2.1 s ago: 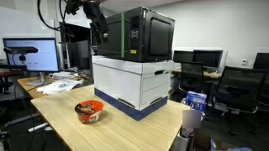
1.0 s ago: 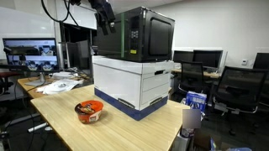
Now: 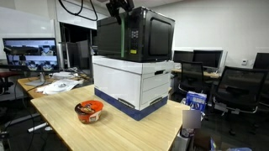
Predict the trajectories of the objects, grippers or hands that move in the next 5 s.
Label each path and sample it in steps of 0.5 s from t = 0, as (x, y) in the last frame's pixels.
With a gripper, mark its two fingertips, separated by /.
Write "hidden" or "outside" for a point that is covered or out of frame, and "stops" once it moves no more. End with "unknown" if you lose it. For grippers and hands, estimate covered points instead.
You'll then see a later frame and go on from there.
black microwave door: (113, 37) (112, 37) (112, 37) (112, 37) (110, 36) (108, 36) (105, 35) (100, 34) (94, 34) (87, 34) (80, 34)
gripper: (131, 21)/(121, 24) (130, 23)/(125, 24) (127, 24)/(125, 24) (125, 24)/(124, 24) (118, 22)/(117, 23) (110, 25)/(109, 27) (102, 22)/(100, 27) outside (116, 5)/(114, 10) (113, 31)/(112, 31) (95, 36)/(95, 36)

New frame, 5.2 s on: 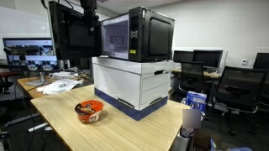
gripper: (91, 36)/(91, 36) (89, 40)/(88, 40) (89, 33)/(89, 33) (86, 19)/(85, 19) (88, 14)/(88, 14) (96, 4)/(96, 4) (107, 8)/(107, 8) (113, 25)/(113, 25) (106, 31)/(106, 31) (95, 34)/(95, 34) (85, 35)/(85, 34)

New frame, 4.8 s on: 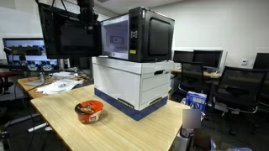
gripper: (90, 35)/(89, 35) (79, 35)/(79, 34) (70, 37)/(69, 37) (68, 40)/(68, 40) (77, 39)/(76, 39) (78, 39)/(77, 39) (79, 38)/(79, 38) (82, 37)/(82, 37) (98, 40)/(93, 41) (121, 53)/(110, 54) (122, 61)/(109, 60)

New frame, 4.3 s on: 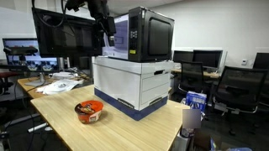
gripper: (112, 47)/(104, 47) (124, 59)/(111, 58) (118, 66)/(104, 64) (102, 74)/(88, 70) (98, 76)/(83, 71) (97, 76)/(84, 71) (88, 92)/(75, 85) (84, 102)/(74, 94) (83, 106)/(75, 95) (84, 111)/(79, 99) (84, 117)/(81, 105)

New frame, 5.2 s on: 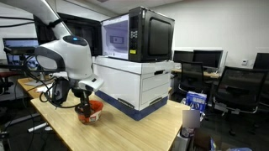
red instant noodle bowl: (89, 112) (89, 112) (90, 113) (83, 112) (78, 109) (77, 102) (72, 97) (69, 91) (68, 81) (70, 70) (74, 50)
gripper: (87, 117)/(84, 104) (89, 121)/(88, 107) (89, 121)/(88, 112) (86, 120)/(86, 118) (83, 115)/(83, 115) (85, 106)/(85, 106) (79, 104)/(79, 103) (76, 94)/(76, 94) (75, 84)/(75, 84) (76, 71)/(76, 71) (79, 51)/(79, 50)

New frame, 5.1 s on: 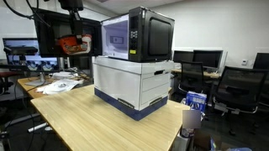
red instant noodle bowl: (75, 44) (83, 40) (90, 36) (98, 32) (101, 33) (108, 35) (113, 39) (117, 42) (119, 44) stops
gripper: (80, 45)/(80, 45) (85, 34)/(85, 34) (94, 30)/(94, 30) (98, 33)/(98, 33) (101, 34)/(101, 34) (108, 37)/(108, 37) (114, 40)/(114, 40) (118, 43)/(118, 43) (120, 44)/(120, 44) (122, 45)/(122, 43) (120, 47)/(121, 42)

